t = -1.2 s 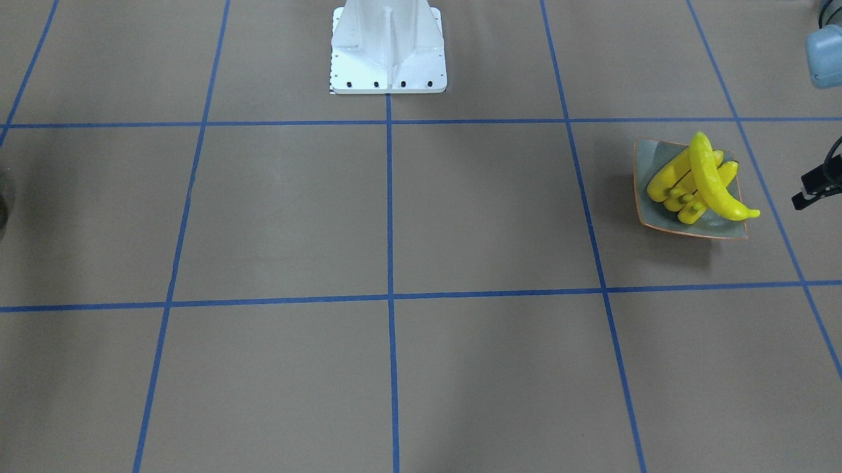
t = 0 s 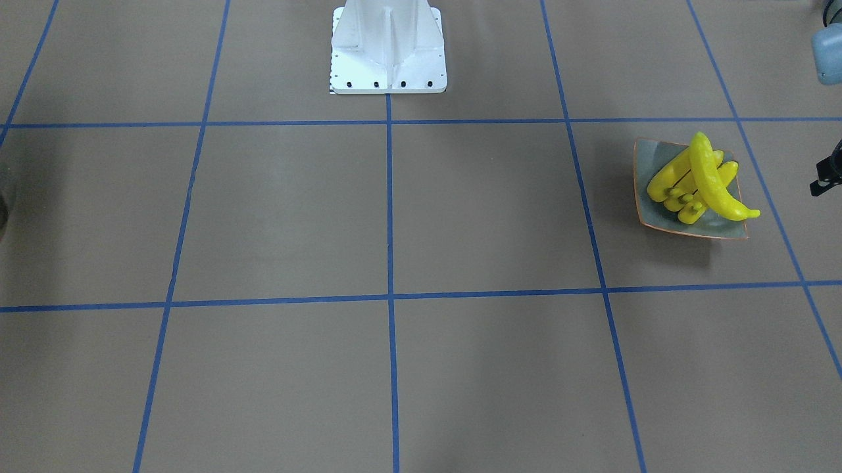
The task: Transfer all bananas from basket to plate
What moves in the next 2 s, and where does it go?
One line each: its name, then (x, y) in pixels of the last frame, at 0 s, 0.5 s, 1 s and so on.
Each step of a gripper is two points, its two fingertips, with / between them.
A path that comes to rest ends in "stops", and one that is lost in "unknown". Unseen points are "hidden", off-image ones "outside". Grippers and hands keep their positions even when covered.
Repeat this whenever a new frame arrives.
robot's left gripper: outside/(813, 192) outside/(822, 180) outside/(838, 164) stops

